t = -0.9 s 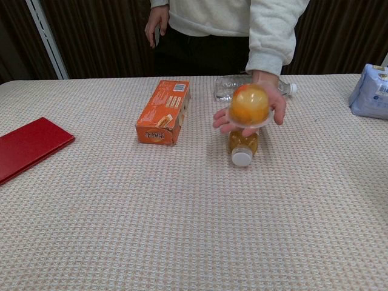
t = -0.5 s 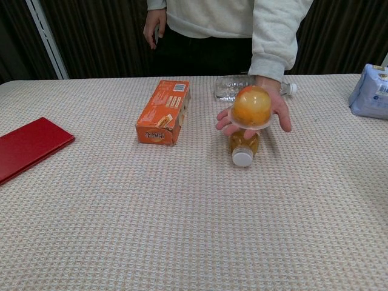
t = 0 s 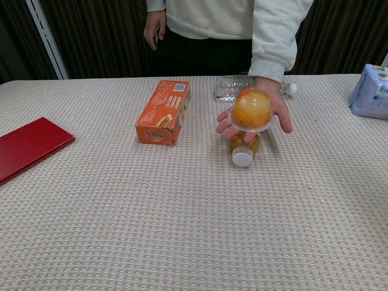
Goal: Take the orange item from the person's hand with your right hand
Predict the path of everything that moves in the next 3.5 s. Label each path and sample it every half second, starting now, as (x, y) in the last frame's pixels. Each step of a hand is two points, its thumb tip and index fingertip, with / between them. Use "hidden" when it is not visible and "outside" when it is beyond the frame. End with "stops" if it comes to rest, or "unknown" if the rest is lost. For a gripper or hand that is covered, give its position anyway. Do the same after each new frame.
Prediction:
orange jelly cup: (252, 110) (251, 109) (249, 108) (254, 111) (252, 109) (258, 92) (350, 132) (360, 187)
robot right hand: outside (315, 101)/(292, 56) (270, 115)/(253, 76) (256, 119)/(245, 89) (252, 116)/(242, 90) (261, 99)/(247, 71) (361, 142)/(335, 107) (372, 198)/(343, 162)
human hand on the right: (289, 132)/(247, 141) (287, 132)/(246, 141) (287, 132)/(246, 139) (291, 133)/(250, 142) (287, 133)/(245, 144) (283, 134)/(238, 142) stops

